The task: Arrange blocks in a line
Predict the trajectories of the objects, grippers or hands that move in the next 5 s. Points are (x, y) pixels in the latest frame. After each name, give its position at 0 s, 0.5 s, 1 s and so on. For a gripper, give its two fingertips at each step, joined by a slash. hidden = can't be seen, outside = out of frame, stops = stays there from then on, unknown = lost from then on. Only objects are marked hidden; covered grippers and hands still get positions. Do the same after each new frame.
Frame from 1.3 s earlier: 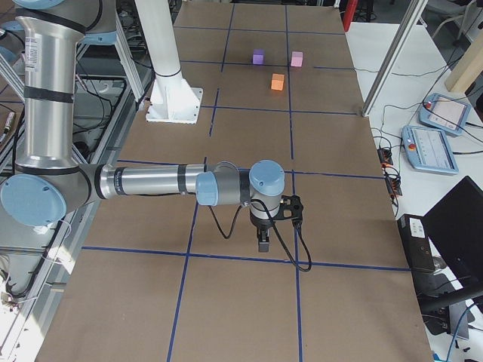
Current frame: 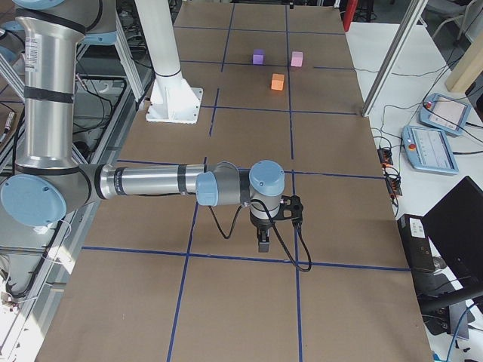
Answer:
orange block: (278, 82) (278, 82) (278, 82) (278, 82) (279, 73) (278, 64) (274, 57) stops
right gripper: (291, 9)/(291, 5) (288, 43)/(288, 38) (283, 71)/(283, 65) (275, 85)/(277, 78) (276, 77)/(277, 71) (276, 67)/(277, 62) (272, 59)/(273, 54) (279, 46)/(280, 41) (286, 33)/(286, 28) outside outside

